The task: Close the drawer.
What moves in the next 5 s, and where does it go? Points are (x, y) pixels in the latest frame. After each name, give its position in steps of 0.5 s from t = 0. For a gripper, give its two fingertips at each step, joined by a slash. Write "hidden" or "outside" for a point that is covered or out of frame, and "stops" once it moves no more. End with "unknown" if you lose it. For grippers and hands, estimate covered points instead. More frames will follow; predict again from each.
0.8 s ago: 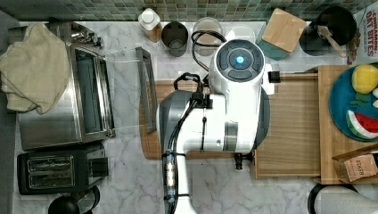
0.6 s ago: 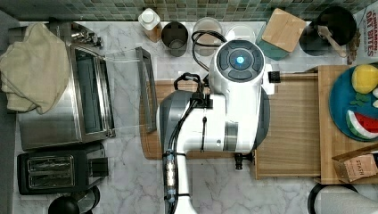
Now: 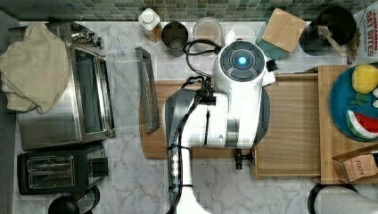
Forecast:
wooden drawer with black handle: (286, 125) (286, 125) (286, 125) (286, 125) (286, 125) (286, 125) (288, 125) (306, 124) (340, 124) (350, 124) (350, 124)
gripper: (229, 97)/(223, 95) (226, 98)/(221, 97) (226, 105)/(221, 104) (234, 119)/(230, 119) (235, 124)/(231, 123) (234, 118)/(229, 117) (239, 115)/(235, 115) (255, 114)/(250, 116) (295, 112)/(291, 113) (305, 113)/(299, 114) (305, 112)/(300, 113)

